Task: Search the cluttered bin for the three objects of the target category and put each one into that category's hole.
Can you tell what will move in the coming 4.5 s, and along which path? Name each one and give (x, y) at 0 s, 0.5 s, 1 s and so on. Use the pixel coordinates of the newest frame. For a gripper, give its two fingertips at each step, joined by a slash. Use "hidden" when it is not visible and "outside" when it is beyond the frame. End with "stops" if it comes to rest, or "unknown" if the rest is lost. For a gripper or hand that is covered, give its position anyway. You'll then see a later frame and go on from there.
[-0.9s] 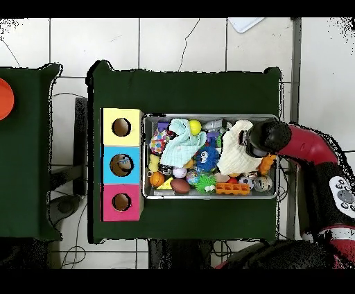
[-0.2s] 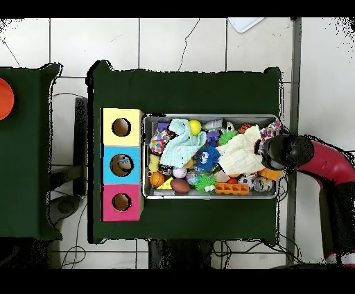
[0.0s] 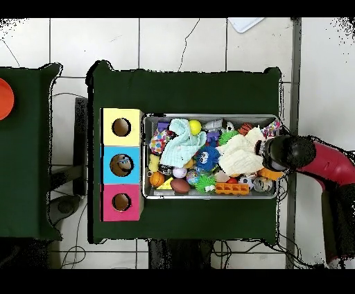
cream cloth: (244, 152) (243, 150) (228, 143) (213, 144) (202, 150) (199, 158) (199, 162) stops
colourful polka-dot cloth: (270, 133) (262, 131) (231, 121) (211, 125) (197, 134) (190, 140) (188, 144) stops
gripper: (264, 149)/(264, 149) (261, 144)/(261, 144) (235, 134)/(235, 134) (209, 134)/(209, 134) (203, 148)/(203, 148) (198, 162)/(202, 162) (193, 164)/(204, 165) (200, 163)/(211, 164) (229, 162)/(240, 165) (252, 158)/(263, 162)

